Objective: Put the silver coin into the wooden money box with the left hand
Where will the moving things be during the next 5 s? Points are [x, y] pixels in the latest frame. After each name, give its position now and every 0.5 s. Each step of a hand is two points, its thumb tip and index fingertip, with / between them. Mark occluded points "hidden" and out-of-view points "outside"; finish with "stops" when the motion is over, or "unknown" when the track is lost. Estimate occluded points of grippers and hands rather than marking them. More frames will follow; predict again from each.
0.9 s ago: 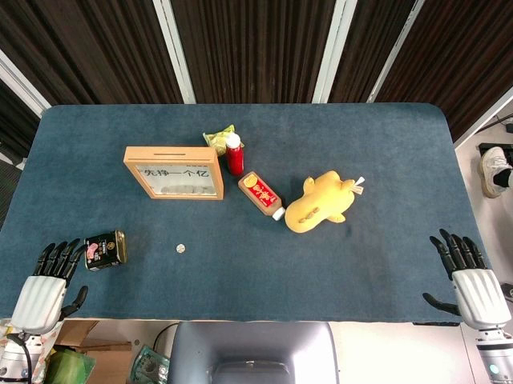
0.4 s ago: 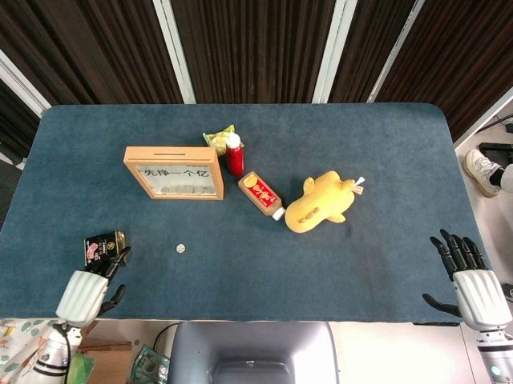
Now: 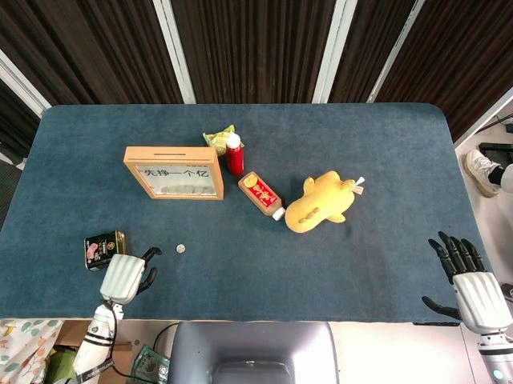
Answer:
silver coin: [180, 249] [180, 249] [180, 249] [180, 248] [180, 246] [179, 245] [178, 246] [181, 245] [176, 237] [153, 170] [161, 147]
left robot hand: [155, 268]/[161, 253] [184, 261]/[188, 246] [180, 254]/[183, 244] [179, 253]/[182, 244] [178, 250]/[180, 243] [176, 249]/[179, 242] [176, 249]/[177, 243] [178, 247]/[179, 242] [173, 238]/[173, 234] [151, 171]/[151, 167] [157, 149]/[158, 145]
right robot hand: [422, 298]/[429, 239] [424, 298]/[432, 239] [424, 299]/[431, 240] [423, 299]/[430, 241] [423, 299]/[430, 240] [423, 298]/[430, 239] [425, 298]/[432, 239] [426, 298]/[434, 239] [426, 298]/[434, 239] [426, 290]/[435, 232] [427, 285]/[439, 227]

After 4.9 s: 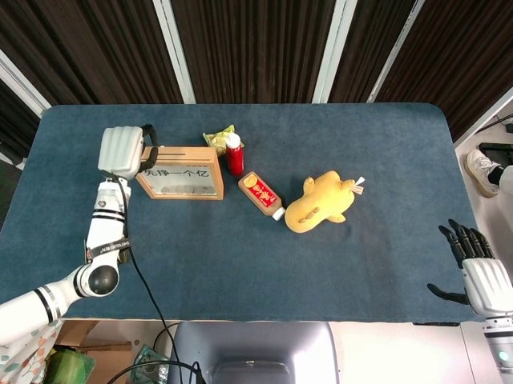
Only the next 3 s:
silver coin: [159, 146] [166, 150] [170, 152] [169, 152] hidden hidden hidden
left robot hand: [155, 149]/[156, 144] [162, 151]/[162, 147] [166, 153]/[166, 149] [164, 154]/[165, 150] [162, 153]/[164, 147] [161, 152]/[166, 132] [89, 249]/[85, 211]
right robot hand: [427, 285]/[439, 226] [427, 286]/[438, 227] [427, 286]/[438, 227] [429, 286]/[441, 227] [431, 286]/[444, 227] [429, 288]/[441, 228] [418, 293]/[424, 235]

